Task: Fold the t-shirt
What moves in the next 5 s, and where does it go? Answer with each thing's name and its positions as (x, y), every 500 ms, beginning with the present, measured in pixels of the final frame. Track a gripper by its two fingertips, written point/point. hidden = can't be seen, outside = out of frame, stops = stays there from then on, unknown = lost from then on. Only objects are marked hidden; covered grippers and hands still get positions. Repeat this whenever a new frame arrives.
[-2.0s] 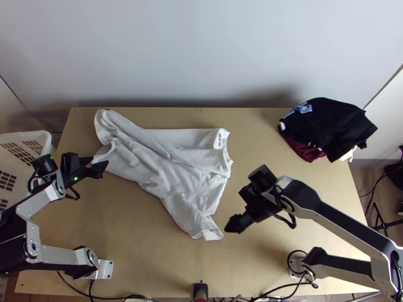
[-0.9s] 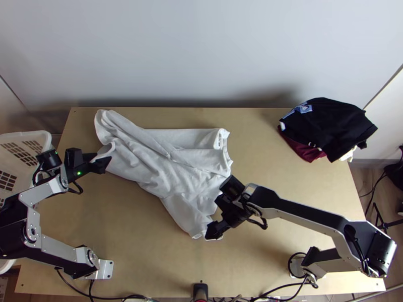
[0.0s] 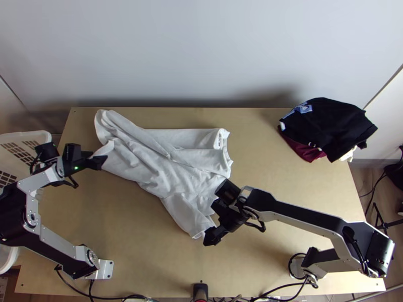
white t-shirt: (174, 165) (174, 165) (173, 164) (173, 163) (170, 159) (166, 152) stops
robot's left gripper: (93, 153)/(107, 157) (92, 159)/(106, 164) (94, 162)/(97, 163) (93, 156)/(93, 156) (90, 145)/(90, 145) (87, 128)/(87, 128) (92, 123)/(92, 123) (95, 124)/(95, 124) (87, 132)/(99, 124) (87, 138)/(100, 132) (88, 144)/(102, 142)
robot's right gripper: (202, 245)/(217, 234) (202, 246)/(217, 234) (205, 238)/(210, 234) (208, 224)/(208, 224) (216, 190)/(216, 190) (230, 154)/(230, 154) (235, 143)/(235, 143) (231, 145)/(231, 145) (224, 153)/(238, 154) (233, 151)/(251, 152) (235, 161)/(254, 162)

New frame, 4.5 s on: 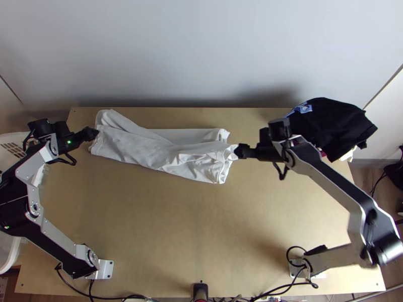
white t-shirt: (165, 150) (166, 150) (168, 150) (167, 151) (161, 154) (160, 155) (175, 154) (188, 155) (193, 157) (196, 158) (196, 158)
robot's left gripper: (87, 138)/(100, 132) (88, 144)/(102, 142) (102, 143)/(114, 141) (110, 145)/(110, 145) (87, 150)/(88, 149) (103, 134)/(103, 133) (150, 126)/(151, 126) (197, 134)/(198, 135) (223, 147)/(237, 157) (216, 122)/(233, 134) (162, 127)/(182, 137)
robot's right gripper: (233, 151)/(251, 152) (235, 161)/(254, 162) (237, 163)/(256, 165) (237, 161)/(256, 163) (236, 163)/(254, 165) (236, 163)/(255, 164) (240, 161)/(259, 164) (245, 163)/(262, 167) (245, 173)/(262, 176) (241, 184)/(258, 186) (232, 186)/(247, 190)

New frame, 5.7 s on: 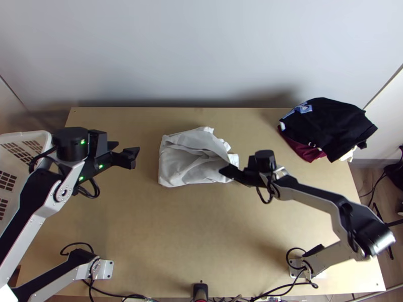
white t-shirt: (196, 158) (192, 157) (190, 157) (251, 118) (306, 79) (346, 83) (338, 103) (339, 113) (340, 114) stops
black garment with blue print: (328, 127) (328, 127) (328, 127) (328, 127) (328, 127) (328, 127) (326, 129) (322, 134) stops
robot's left gripper: (118, 144)/(140, 149) (106, 145)/(129, 149) (98, 149)/(122, 152) (94, 154)/(118, 156) (91, 150)/(115, 151) (95, 152)/(118, 152) (96, 157)/(118, 157) (96, 157)/(118, 157) (96, 158)/(118, 158) (95, 160)/(117, 160) (87, 165)/(109, 166)
robot's right gripper: (218, 171)/(232, 177) (205, 159)/(219, 165) (210, 161)/(212, 161) (255, 111)/(257, 111) (312, 71)/(315, 72) (351, 76)/(353, 77) (342, 116)/(344, 117) (336, 134)/(338, 135) (333, 126)/(353, 134) (327, 131)/(351, 136) (309, 153)/(335, 155)

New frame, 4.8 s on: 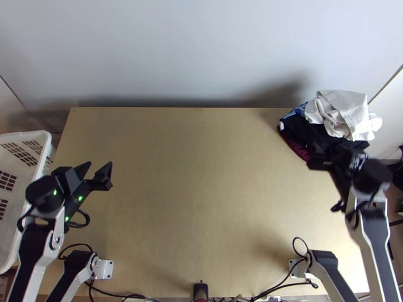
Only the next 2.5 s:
robot's left gripper: (91, 163)/(113, 163) (82, 164)/(105, 166) (86, 173)/(110, 175) (95, 185)/(116, 187) stops
robot's right gripper: (312, 142)/(338, 144) (306, 164)/(333, 164) (290, 176)/(316, 172) (285, 187)/(310, 183) (296, 185)/(321, 186) (298, 184)/(323, 186)

